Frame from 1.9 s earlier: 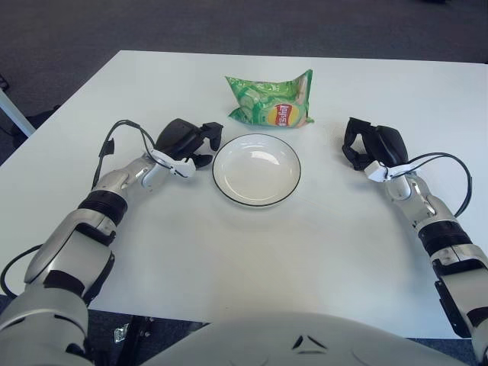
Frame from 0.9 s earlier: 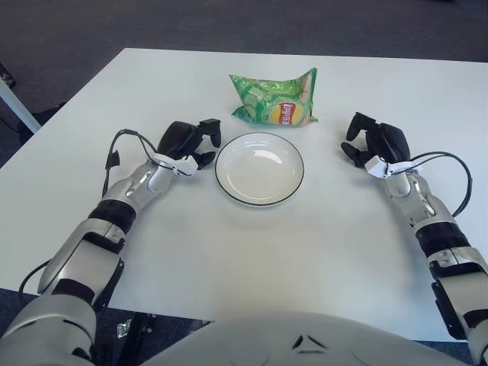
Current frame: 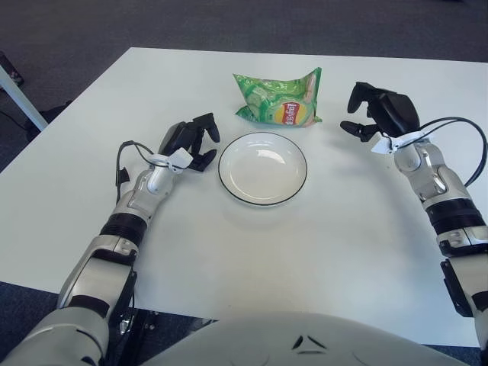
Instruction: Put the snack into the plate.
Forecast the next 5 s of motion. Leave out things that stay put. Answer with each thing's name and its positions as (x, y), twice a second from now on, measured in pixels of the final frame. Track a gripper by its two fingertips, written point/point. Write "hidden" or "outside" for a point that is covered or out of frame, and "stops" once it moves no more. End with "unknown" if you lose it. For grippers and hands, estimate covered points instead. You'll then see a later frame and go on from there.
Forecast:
green chips bag: (281, 100) (281, 100) (281, 100) (281, 100) (281, 100) (284, 100) (287, 100) (287, 100) (290, 98) (294, 97) (297, 95)
left gripper: (217, 151)/(218, 142) (217, 150)/(218, 140) (217, 148)/(218, 139) (217, 148)/(219, 139) (209, 145)/(213, 138) (202, 141)/(207, 136) (197, 135)/(205, 133) stops
right gripper: (341, 124)/(350, 112) (334, 105)/(342, 91) (326, 87)/(334, 69) (313, 87)/(319, 68) (304, 93)/(306, 71) (297, 96)/(295, 71) (294, 99)/(289, 73) (293, 100)/(283, 74) (294, 103)/(282, 77) (295, 106)/(282, 79) (296, 109)/(283, 82)

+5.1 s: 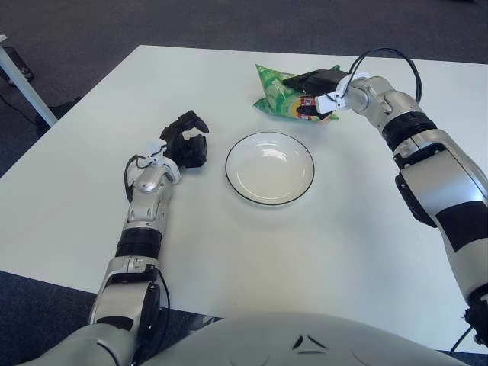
green chips bag: (298, 95) (307, 92) (317, 91) (320, 90) (320, 90) (320, 90) (326, 89) (336, 88) (347, 88) (361, 94) (359, 100)
right gripper: (297, 110)/(283, 82) (304, 109)/(297, 76) (310, 109)/(305, 73) (314, 112)/(307, 73) (315, 115)/(307, 75) (316, 117)/(306, 78) (320, 117)/(313, 79) (326, 116)/(324, 80) (333, 115)/(334, 82) (344, 111)/(344, 86) (344, 112)/(343, 91)

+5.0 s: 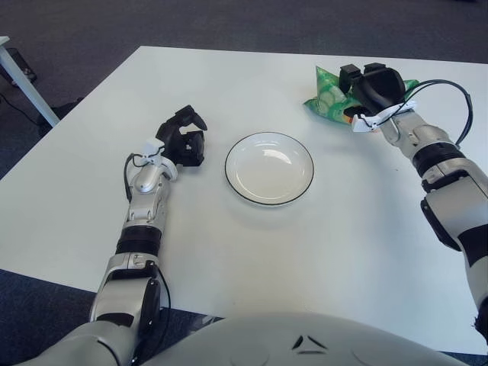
green chips bag: (359, 100) (351, 103) (353, 101) (364, 100) (364, 103) (357, 120) stops
right gripper: (344, 112)/(343, 91) (340, 108)/(341, 88) (348, 104)/(348, 85) (355, 99)/(356, 82) (355, 97)/(355, 81) (344, 97)/(343, 80) (334, 96)/(332, 79) (329, 99)/(326, 83) (335, 107)/(334, 91) (339, 114)/(335, 85) (350, 115)/(339, 80)

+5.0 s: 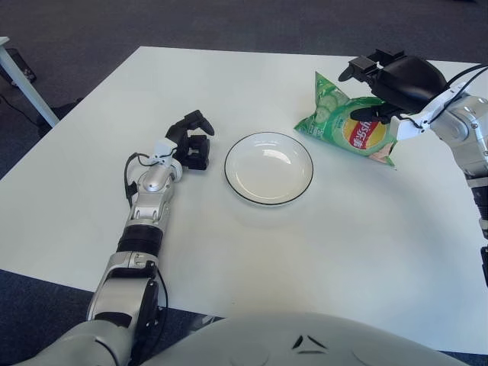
green chips bag: (356, 124) (356, 124) (356, 124) (355, 123) (352, 121) (352, 121) (350, 120) (351, 119) (350, 108) (344, 90) (332, 77)
right gripper: (350, 115)/(339, 80) (354, 119)/(341, 82) (357, 121)/(344, 85) (356, 126)/(346, 91) (357, 129)/(349, 96) (354, 129)/(352, 98) (352, 126)/(356, 98) (358, 126)/(358, 95) (359, 115)/(358, 83) (358, 100)/(356, 65) (349, 88)/(345, 52)

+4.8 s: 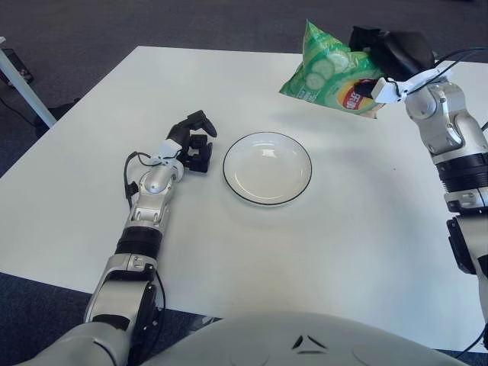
green chips bag: (339, 76) (321, 78) (303, 80) (288, 93) (275, 113) (265, 131) (268, 138) (271, 146) (273, 150) stops
right gripper: (355, 88)/(352, 52) (340, 90)/(335, 53) (326, 92)/(318, 54) (313, 103)/(301, 66) (300, 120)/(284, 85) (291, 134)/(272, 102) (293, 140)/(273, 109) (295, 145)/(274, 116) (296, 150)/(274, 121) (295, 158)/(272, 122) (297, 158)/(264, 117)

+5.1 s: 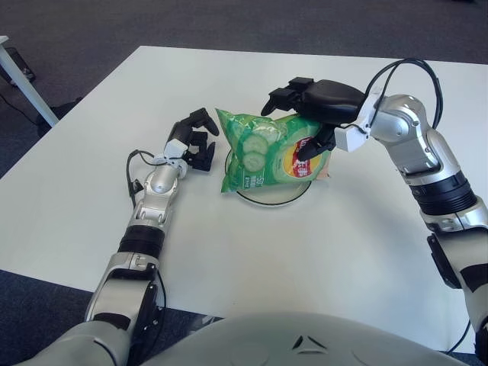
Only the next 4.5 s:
right gripper: (298, 158)/(262, 115) (303, 147)/(261, 95) (306, 129)/(267, 75) (312, 99)/(276, 41) (322, 92)/(295, 50) (329, 81)/(314, 36) (334, 68)/(334, 14) (340, 61)/(348, 2) (347, 64)/(354, 7) (353, 67)/(360, 11)

